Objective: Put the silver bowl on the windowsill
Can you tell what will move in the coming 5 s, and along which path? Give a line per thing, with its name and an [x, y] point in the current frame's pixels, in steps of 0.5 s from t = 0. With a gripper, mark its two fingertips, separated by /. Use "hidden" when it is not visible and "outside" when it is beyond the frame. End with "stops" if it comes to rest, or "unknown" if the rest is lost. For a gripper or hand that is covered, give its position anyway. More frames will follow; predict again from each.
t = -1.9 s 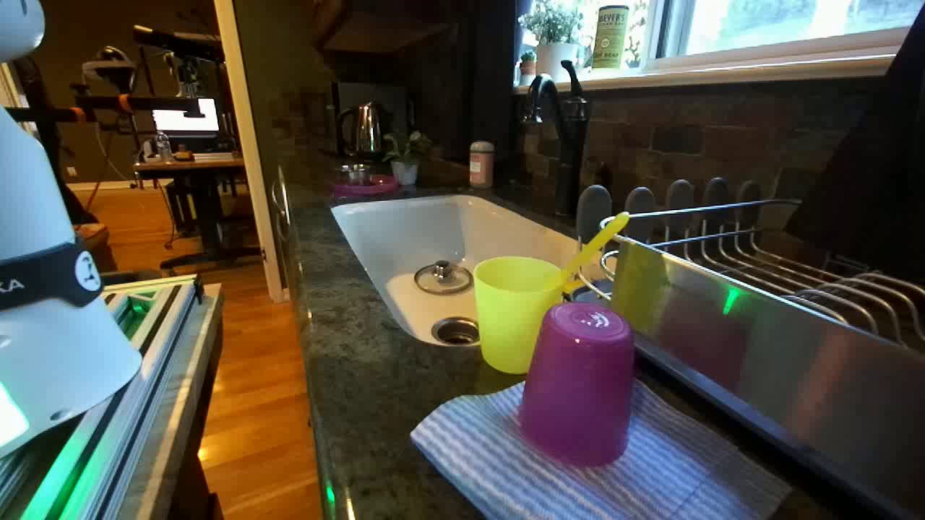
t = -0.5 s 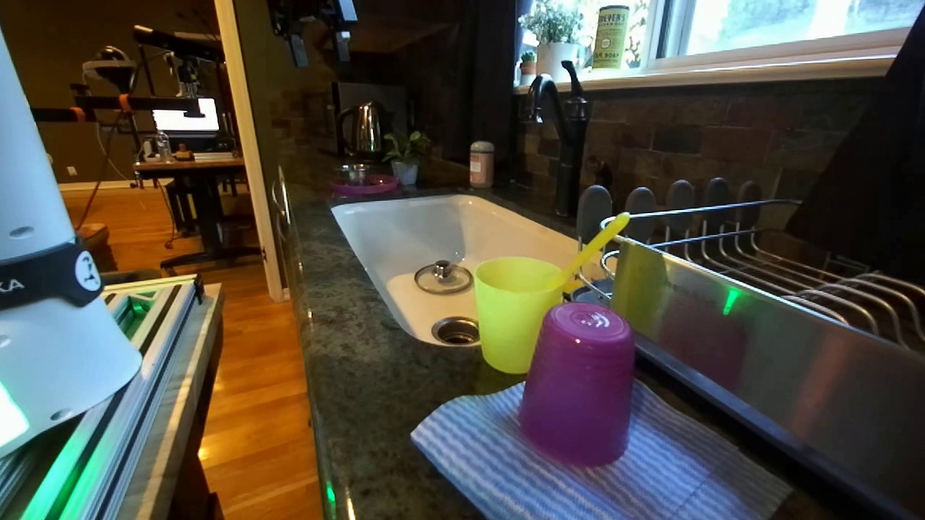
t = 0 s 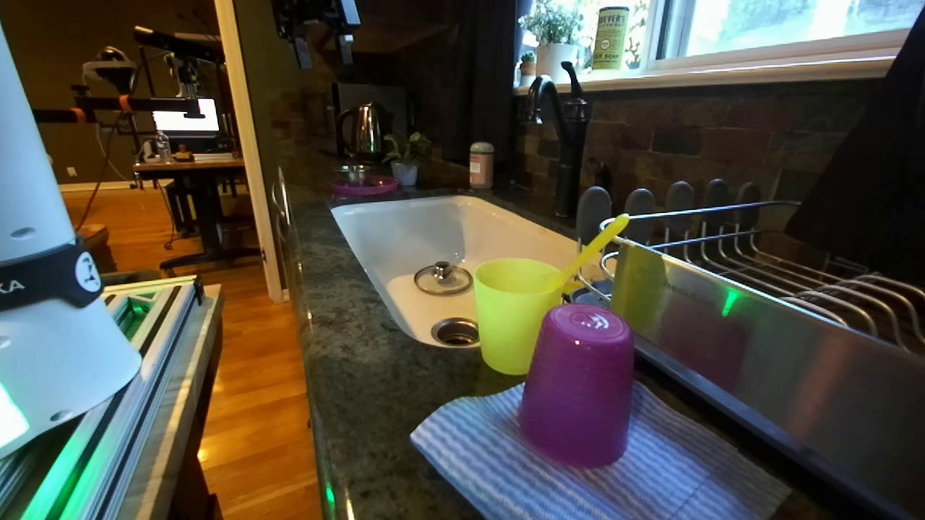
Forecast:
silver bowl: [356, 173] [356, 173] [356, 173] [356, 173] [356, 173] [355, 173] [351, 172] [348, 170] [340, 153] [371, 122] [398, 95]
black robot gripper: [305, 68]/[348, 64] [337, 107]/[378, 103] [341, 145]/[376, 141] [345, 157]/[378, 154] [354, 172]/[386, 168] [355, 175]/[384, 172] [354, 172]/[374, 170] [353, 170]/[364, 169] [348, 153]/[354, 152] [381, 119]/[387, 117] [406, 93]/[412, 90]

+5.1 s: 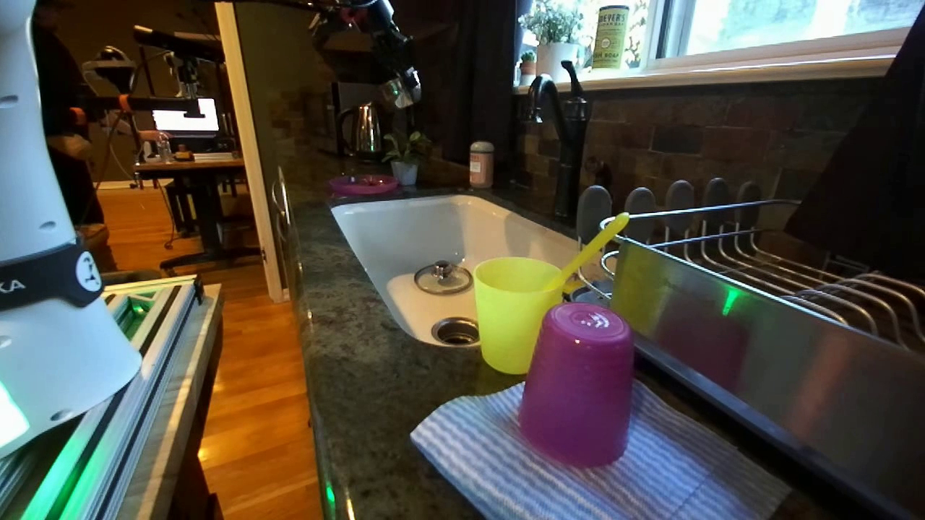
silver bowl: [402, 91] [461, 46] hidden hidden hidden hidden [652, 10] [667, 23] [679, 33] [678, 44] [677, 49]
black robot gripper: [409, 90]/[415, 87] [470, 42]/[476, 39] outside outside outside outside [645, 16]/[650, 10] [658, 26]/[664, 21] [666, 36]/[672, 31] [666, 47]/[672, 41] [666, 51]/[672, 45]

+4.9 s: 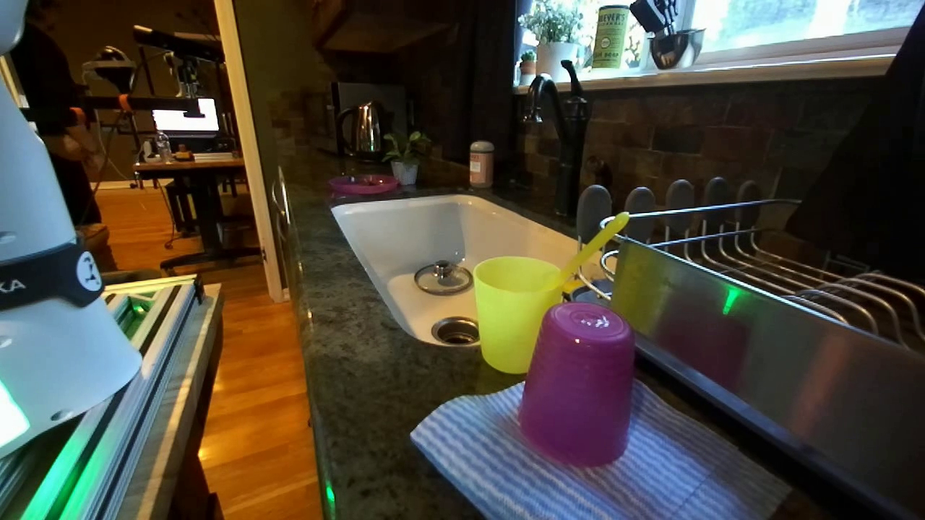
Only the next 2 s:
black robot gripper: [666, 51]/[672, 45] [668, 52]/[673, 46] [666, 55]/[684, 38] [665, 48]/[682, 25] outside

